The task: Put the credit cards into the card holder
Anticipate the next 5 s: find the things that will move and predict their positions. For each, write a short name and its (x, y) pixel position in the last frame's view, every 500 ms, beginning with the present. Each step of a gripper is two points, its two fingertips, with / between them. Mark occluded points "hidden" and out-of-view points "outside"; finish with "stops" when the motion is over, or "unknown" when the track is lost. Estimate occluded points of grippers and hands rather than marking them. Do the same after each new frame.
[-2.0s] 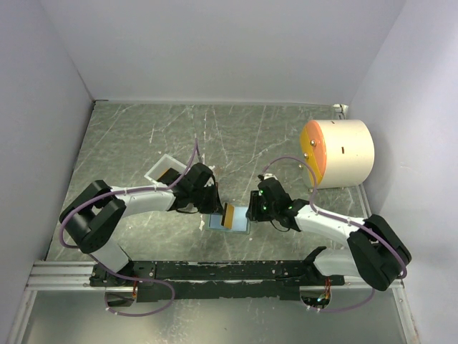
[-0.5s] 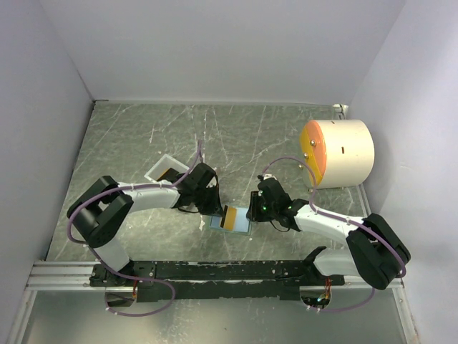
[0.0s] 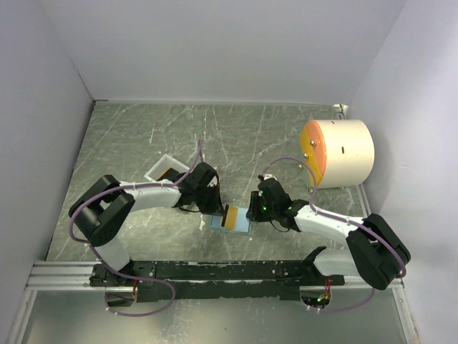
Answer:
gold credit card with black stripe: (230, 217) (230, 217) (231, 217) (231, 217) (231, 217) (231, 217) (232, 217) (235, 218) (239, 219) (242, 219) (243, 219)
robot's left gripper: (225, 215)/(225, 215) (225, 214)/(225, 214) (226, 215)/(226, 215) (225, 214)/(228, 214) (221, 211)/(227, 210) (220, 212)/(227, 211) (222, 214)/(229, 213) (226, 216)/(233, 216) (231, 217)/(238, 216) (234, 216)/(241, 216) (229, 214)/(238, 213)

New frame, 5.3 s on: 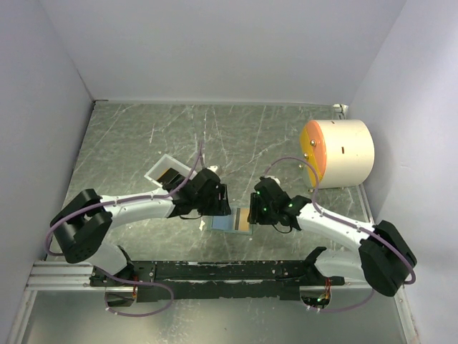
robot's left gripper: (217, 212)/(230, 212) (205, 221)/(221, 221) (212, 221)/(226, 220) (225, 215)/(235, 213) (234, 214)/(240, 213) (241, 217)/(248, 217) (208, 196)/(215, 196) (212, 209)/(214, 209) (224, 210)/(226, 210) (225, 213)/(227, 213) (226, 213)/(229, 214)
robot's right gripper: (249, 219)/(259, 220) (256, 218)/(259, 218) (256, 220)/(259, 220) (257, 221)/(259, 221) (250, 217)/(253, 217) (251, 218)/(254, 218) (251, 218)/(254, 218) (249, 217)/(251, 217) (246, 215)/(249, 215) (247, 212)/(252, 212) (250, 211)/(254, 212)

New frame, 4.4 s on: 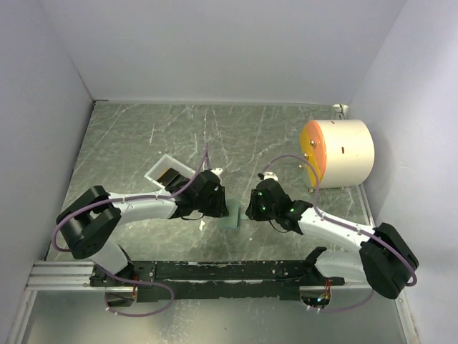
robot's right gripper: (247, 212)/(252, 212) (250, 212)/(254, 212) (245, 212)/(248, 213) (240, 212)/(242, 212) (238, 213)/(241, 214) (237, 213)/(239, 214) stops

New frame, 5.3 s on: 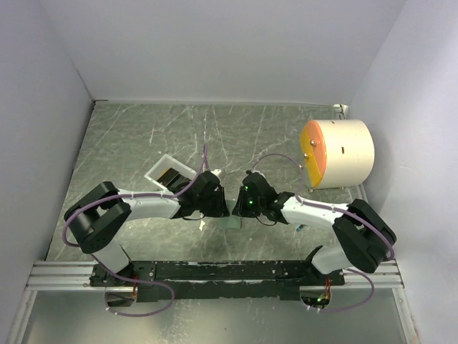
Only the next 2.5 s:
robot's left gripper: (227, 214)/(229, 215) (226, 215)/(227, 216) (219, 210)/(221, 210) (212, 202)/(217, 201) (196, 166)/(216, 168) (160, 159)/(182, 163)
robot's right gripper: (233, 213)/(235, 213) (233, 213)/(235, 213) (232, 212)/(234, 212) (236, 209)/(243, 209) (235, 180)/(260, 181) (252, 165)/(277, 169)

